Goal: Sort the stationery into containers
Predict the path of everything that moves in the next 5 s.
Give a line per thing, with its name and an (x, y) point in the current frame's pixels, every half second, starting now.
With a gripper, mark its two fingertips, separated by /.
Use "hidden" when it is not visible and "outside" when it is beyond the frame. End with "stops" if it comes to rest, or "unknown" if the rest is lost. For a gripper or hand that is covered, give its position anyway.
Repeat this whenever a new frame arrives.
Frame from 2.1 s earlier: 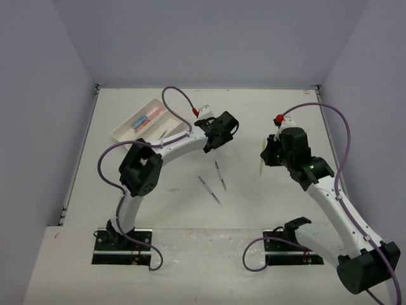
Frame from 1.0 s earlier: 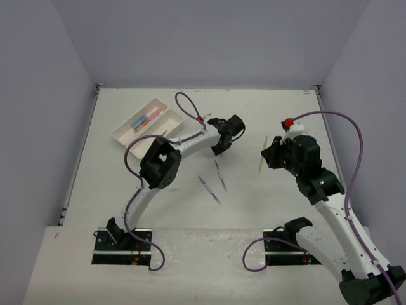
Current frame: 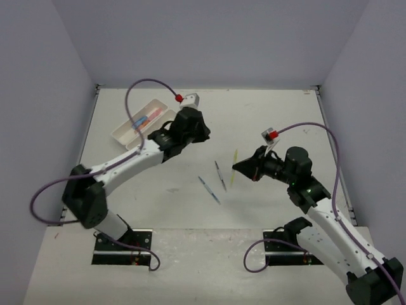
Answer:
yellow pen: (233, 168) (204, 182) (200, 179) (201, 178) (202, 177) (202, 175) (203, 173) (203, 168) (202, 166) (200, 165) (199, 161)
clear pen cap: hidden (204, 140) (202, 144) (204, 147) (204, 148) (205, 150) (204, 152) (203, 150) (202, 150) (200, 149) (199, 144)
robot's left gripper: (209, 131)/(209, 131) (203, 139)/(203, 139) (202, 145)/(202, 145) (203, 147)/(203, 147) (204, 148)/(204, 148) (204, 151)/(204, 151) (203, 153)/(203, 153) (201, 151)/(202, 153) (206, 154)/(206, 155) (204, 153)/(204, 154) (201, 145)/(203, 149)
robot's right gripper: (234, 165)/(234, 165) (201, 182)/(201, 181) (199, 173)/(199, 173) (201, 175)/(201, 174) (201, 174)/(202, 173) (202, 173)/(202, 173) (203, 169)/(203, 169) (202, 166)/(202, 165) (201, 166)/(202, 166) (197, 171)/(198, 164) (192, 167)/(192, 165)

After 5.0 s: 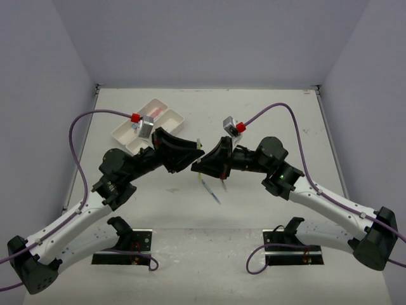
yellow pen: (199, 161) (199, 161) (200, 162) (202, 164) (195, 156) (197, 152) (201, 142) (202, 130) hidden hidden (152, 137)
clear pen cap: (199, 144) (197, 144) (198, 145) (199, 147) (189, 140) (193, 135) (199, 123) (201, 111) hidden hidden (160, 128)
robot's left gripper: (201, 144)/(203, 149) (197, 128)/(203, 136) (202, 135)/(204, 137) (204, 138)/(204, 139) (193, 132)/(193, 132) (194, 131)/(196, 132) (205, 139)/(208, 143) (207, 124)/(207, 124) (152, 117)/(152, 117) (150, 121)/(165, 127) (137, 93)/(162, 90)
robot's right gripper: (192, 166)/(192, 165) (193, 168)/(193, 167) (194, 168)/(194, 167) (195, 167)/(196, 166) (189, 158)/(190, 158) (191, 159)/(191, 158) (198, 152)/(198, 151) (198, 160)/(205, 144) (226, 157)/(243, 146) (223, 159)/(242, 149) (219, 168)/(228, 165)

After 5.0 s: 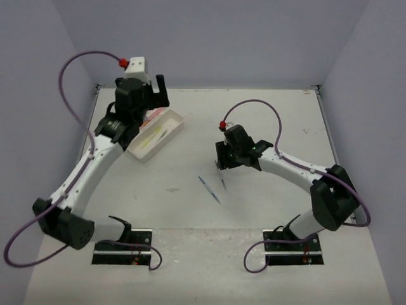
dark purple pen: (221, 175) (221, 174) (221, 171) (221, 168) (221, 166) (221, 163) (221, 164) (221, 164) (210, 167) (193, 185) (198, 179)
clear pen cap: (170, 190) (170, 190) (170, 190) hidden hidden hidden hidden hidden hidden (187, 139) (196, 142)
clear pen cap: (174, 189) (174, 189) (174, 189) hidden hidden hidden hidden hidden (174, 191) (173, 195) (171, 199)
robot's left gripper: (139, 93)/(165, 91) (119, 131)/(143, 127) (139, 163)/(157, 152) (159, 193)/(177, 180) (164, 193)/(173, 187) (165, 192)/(171, 188) (166, 192)/(172, 188) (167, 191)/(170, 190) (166, 181)/(166, 181) (186, 139)/(186, 139) (196, 143)/(196, 143)
robot's right gripper: (218, 166)/(227, 163) (219, 179)/(225, 178) (221, 176)/(222, 175) (226, 160)/(226, 160) (224, 165)/(224, 165) (223, 165)/(223, 165) (222, 166)/(222, 166) (222, 166)/(222, 166) (212, 169)/(213, 169) (193, 188)/(193, 188) (199, 181)/(199, 181)

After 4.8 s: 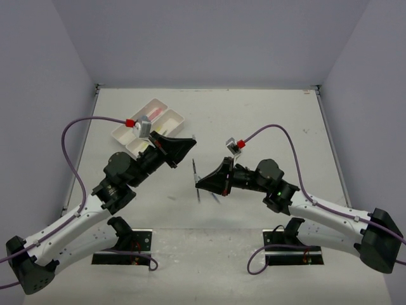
dark purple pen: (196, 180) (200, 177) (201, 175) (202, 172) (202, 170) (200, 166) (199, 163) (197, 162) (197, 163) (198, 164) (193, 163)
clear pen cap: (194, 139) (198, 146) (199, 147) (200, 148) (199, 149) (199, 147) (197, 144) (194, 143) (193, 144) (192, 146) (186, 144)
clear pen cap: (172, 198) (169, 203) (165, 210) (162, 216) (158, 223) (156, 225) stops
robot's left gripper: (194, 139)/(194, 139) (198, 146)/(198, 146) (198, 146)/(198, 146) (199, 149)/(200, 149) (200, 151)/(200, 151) (199, 149)/(199, 149) (201, 150)/(203, 152) (199, 152)/(199, 152) (195, 147)/(200, 154) (189, 140)/(194, 145) (195, 143)/(195, 143)
robot's right gripper: (196, 184)/(196, 183) (200, 180)/(200, 179) (201, 179)/(202, 179) (202, 177)/(202, 176) (203, 172)/(203, 172) (200, 169)/(201, 169) (199, 166)/(199, 166) (192, 171)/(195, 165) (190, 168)/(190, 167) (192, 174)/(193, 173) (192, 173)/(193, 172)

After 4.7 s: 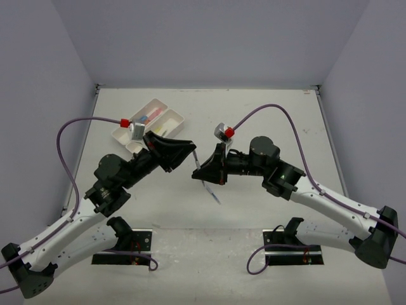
dark purple pen: (198, 165) (188, 161) (178, 157) (182, 154) (185, 152) (183, 147) hidden hidden (157, 134) stops
clear pen cap: (192, 146) (181, 142) (170, 137) (178, 136) (184, 133) (183, 130) hidden hidden (165, 125) stops
robot's left gripper: (192, 141)/(194, 144) (191, 141)/(191, 141) (173, 136)/(173, 136) (184, 136)/(185, 136) (194, 140)/(196, 141) (184, 119)/(185, 119) (163, 108)/(163, 109) (160, 119)/(162, 120) (151, 112)/(167, 119) (131, 146)/(150, 131) (142, 186)/(159, 171)
robot's right gripper: (192, 174)/(193, 173) (189, 168)/(189, 167) (174, 162)/(174, 161) (177, 163)/(178, 162) (180, 161)/(180, 160) (193, 162)/(207, 148) (241, 148)/(263, 144) (238, 151)/(260, 146) (235, 153)/(257, 147) stops

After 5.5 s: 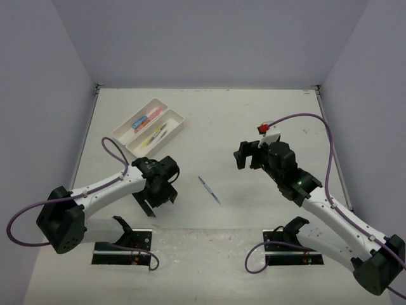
clear pen cap: (155, 226) (155, 226) (155, 226) (155, 226) (155, 226) (164, 219) (175, 215) (181, 212) hidden hidden hidden
robot's left gripper: (154, 215)/(170, 202) (155, 223)/(166, 212) (148, 230)/(154, 224) (148, 230)/(154, 224) (150, 228)/(156, 221) (157, 219)/(163, 212) (161, 217)/(169, 208) (174, 204)/(185, 197) (178, 212)/(188, 207) (181, 212)/(186, 210) (182, 206)/(182, 206)
robot's right gripper: (235, 153)/(257, 147) (234, 152)/(256, 147) (233, 152)/(254, 147) (232, 153)/(253, 147) (232, 153)/(252, 147) (231, 154)/(252, 147) (231, 154)/(251, 147) (231, 154)/(251, 147) (231, 154)/(251, 147) (231, 154)/(251, 147) (228, 156)/(248, 149)

